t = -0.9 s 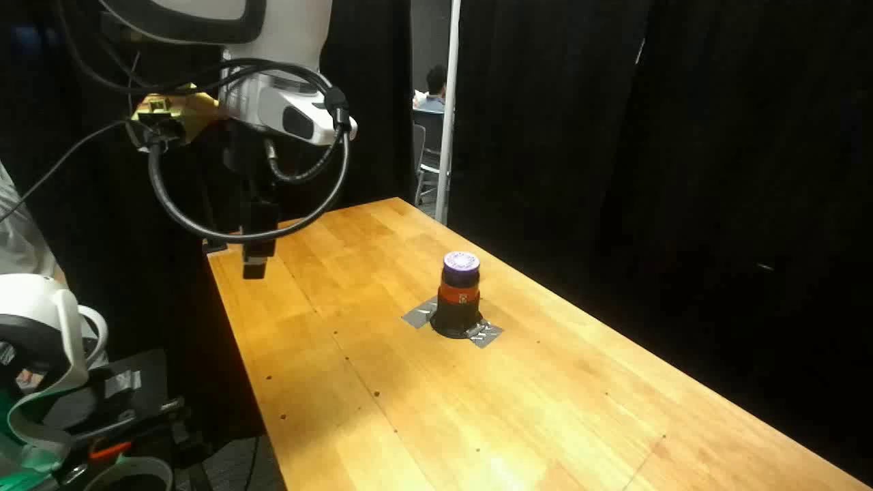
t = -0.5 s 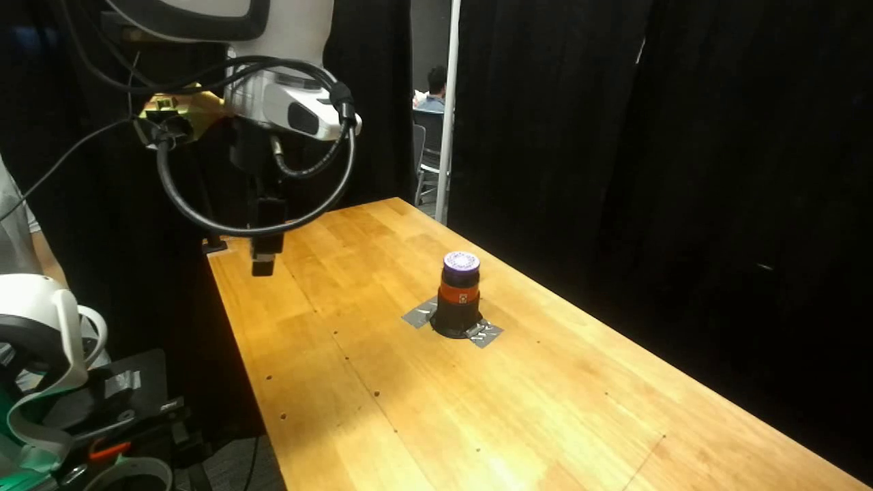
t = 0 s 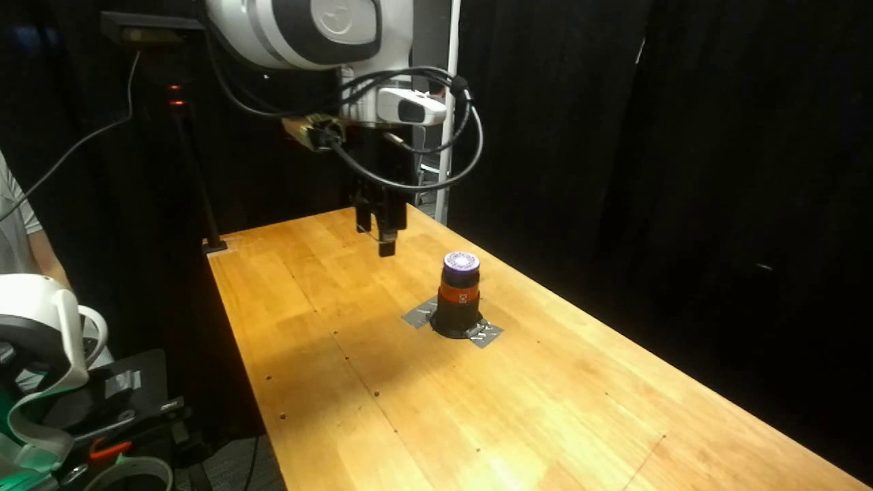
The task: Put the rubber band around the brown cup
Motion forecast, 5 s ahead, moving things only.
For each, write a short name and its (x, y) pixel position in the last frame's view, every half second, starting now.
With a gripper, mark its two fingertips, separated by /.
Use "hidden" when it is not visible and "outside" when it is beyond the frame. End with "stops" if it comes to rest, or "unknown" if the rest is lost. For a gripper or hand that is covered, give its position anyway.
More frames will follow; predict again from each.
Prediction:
thin rubber band: (375, 236) (461, 249) (474, 260) (472, 262) (468, 263) (463, 264) (453, 269) (443, 280) (445, 291) (451, 290) (457, 288)
gripper: (385, 254)/(363, 232) (475, 265)/(448, 242) (490, 276)/(463, 252) (487, 277)/(460, 253) (478, 285)/(452, 259) (475, 286)/(449, 260) (461, 292)/(436, 264) (447, 300)/(424, 271) (432, 308)/(423, 295) (432, 307)/(430, 303) (443, 303)/(441, 299)

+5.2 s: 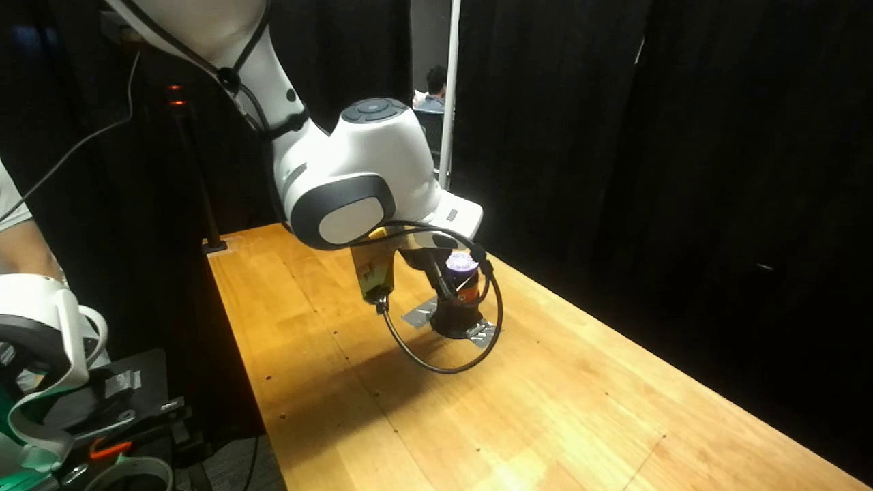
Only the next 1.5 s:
gripper: (447, 301)/(444, 296) (451, 288)/(449, 283) (445, 273)/(442, 268) (437, 275)/(432, 263)

